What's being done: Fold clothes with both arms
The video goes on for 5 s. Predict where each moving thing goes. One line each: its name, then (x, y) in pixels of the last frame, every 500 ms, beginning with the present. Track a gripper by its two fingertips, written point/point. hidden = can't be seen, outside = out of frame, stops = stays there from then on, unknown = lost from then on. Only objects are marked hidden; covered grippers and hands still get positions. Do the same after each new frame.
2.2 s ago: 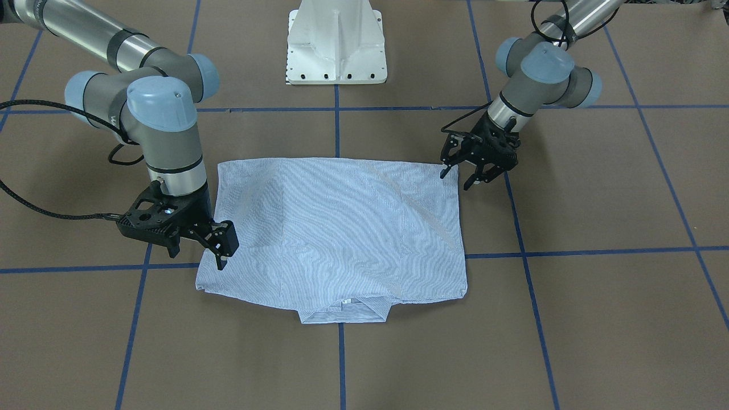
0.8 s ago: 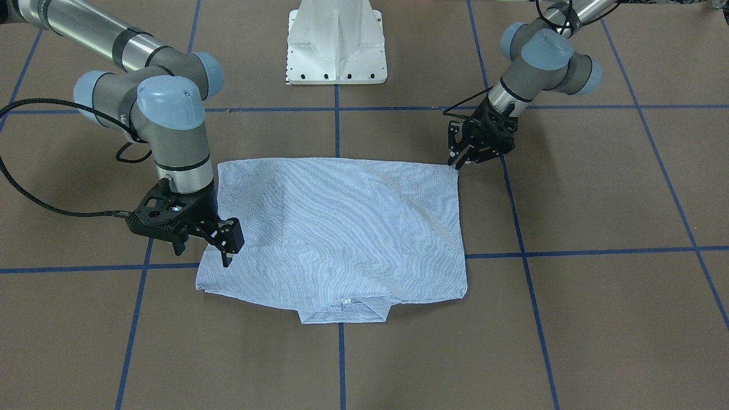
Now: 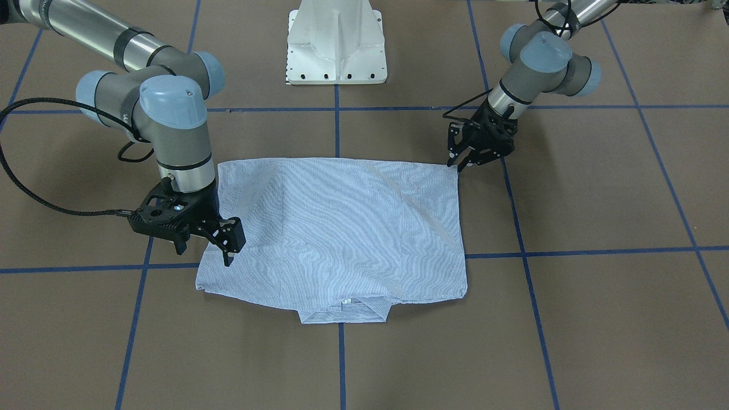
light blue striped shirt: (337, 235) (337, 235) (338, 235) (346, 234) (359, 233) (376, 245) (388, 262) (394, 275) (400, 289) stops
robot's left gripper: (457, 170)/(448, 165) (455, 171)/(446, 166) (449, 169)/(449, 169) (462, 166)/(462, 166) (478, 169)/(477, 168) (511, 226)/(510, 226) (527, 318)/(527, 318) (521, 378)/(519, 378) (545, 352)/(512, 340) (554, 336)/(506, 318) (554, 336)/(506, 318)
robot's right gripper: (228, 263)/(185, 253) (229, 263)/(185, 252) (228, 263)/(185, 253) (229, 263)/(185, 252) (230, 261)/(187, 250) (232, 259)/(189, 249) (246, 252)/(204, 242) (277, 225)/(237, 217) (300, 202)/(264, 192) (315, 184)/(286, 169) (324, 193)/(296, 177)

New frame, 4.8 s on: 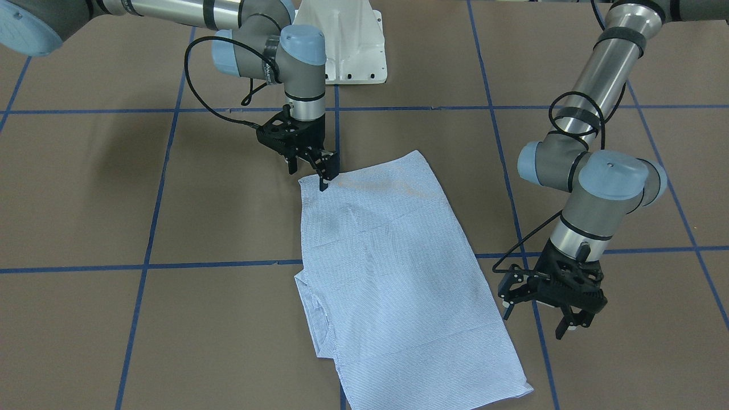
robot's left gripper: (554, 336)/(506, 318) (555, 336)/(506, 318) (556, 334)/(508, 316) (557, 333)/(509, 315) (555, 332)/(508, 314) (539, 284)/(496, 265) (494, 186)/(460, 169) (458, 163)/(426, 155) (436, 163)/(412, 161) (433, 164)/(410, 162) (418, 163)/(410, 162)
robot's right gripper: (323, 189)/(294, 173) (324, 195)/(298, 181) (324, 197)/(307, 187) (326, 198)/(312, 190) (321, 195)/(320, 194) stops

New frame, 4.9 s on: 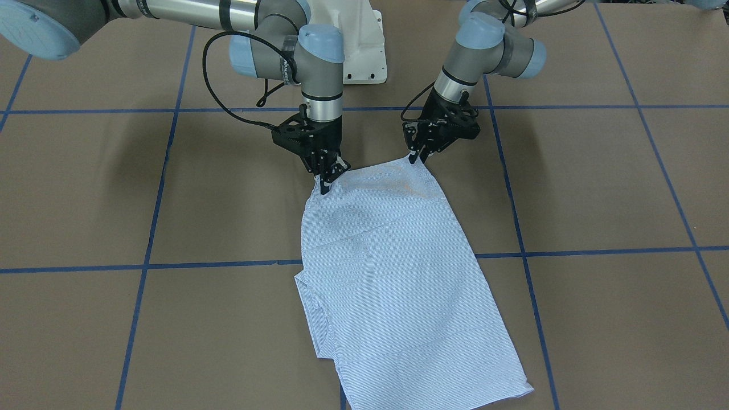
light blue striped shirt: (401, 292) (388, 279) (367, 232) (341, 166) (337, 142) (341, 153) (344, 176) (345, 185) (345, 193) stops
robot's left gripper: (421, 163)/(409, 162) (406, 155)/(406, 155) (385, 115)/(384, 115) (375, 47)/(375, 47) (385, 16)/(385, 15) (391, 49)/(390, 49) (400, 116)/(400, 116) (414, 174)/(414, 174) (428, 204)/(428, 204) (429, 222)/(428, 222) (437, 229)/(415, 226)
robot's right gripper: (324, 193)/(323, 193) (315, 190)/(313, 189) (287, 141)/(285, 141) (281, 65)/(279, 65) (275, 53)/(273, 53) (279, 81)/(277, 81) (284, 129)/(283, 128) (296, 173)/(295, 173) (298, 206)/(297, 205) (305, 230)/(303, 229) (318, 234)/(298, 227)

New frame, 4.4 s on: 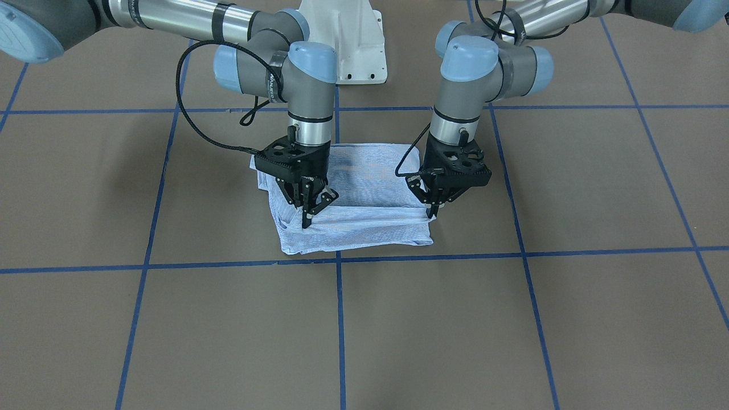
robot's left gripper: (431, 217)/(430, 217) (433, 231)/(418, 230) (452, 214)/(411, 205) (454, 211)/(412, 201) (457, 202)/(416, 193) (454, 199)/(413, 191) (440, 208)/(401, 202) (448, 248)/(408, 246) (503, 309)/(459, 307) (536, 262)/(489, 250) (615, 189)/(561, 173)
robot's right gripper: (305, 227)/(303, 226) (312, 236)/(298, 230) (331, 224)/(294, 211) (338, 212)/(302, 200) (325, 259)/(287, 245) (302, 306)/(260, 289) (297, 285)/(254, 272) (292, 270)/(248, 257) (291, 267)/(247, 254) (251, 250)/(203, 242) (145, 239)/(89, 241)

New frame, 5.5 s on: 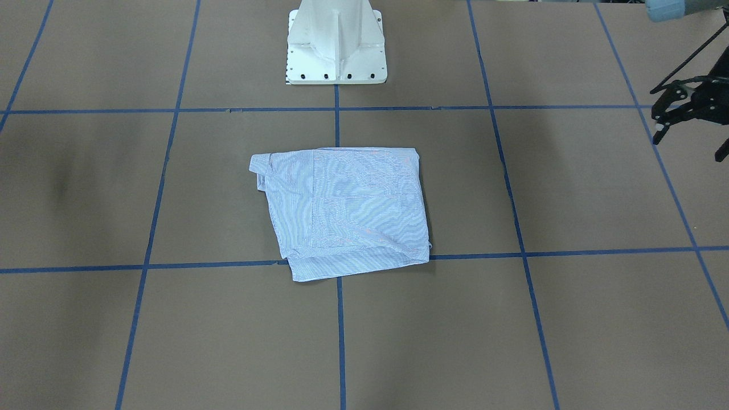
robot's left gripper: (714, 160)/(657, 144) outside/(712, 139) outside outside stops

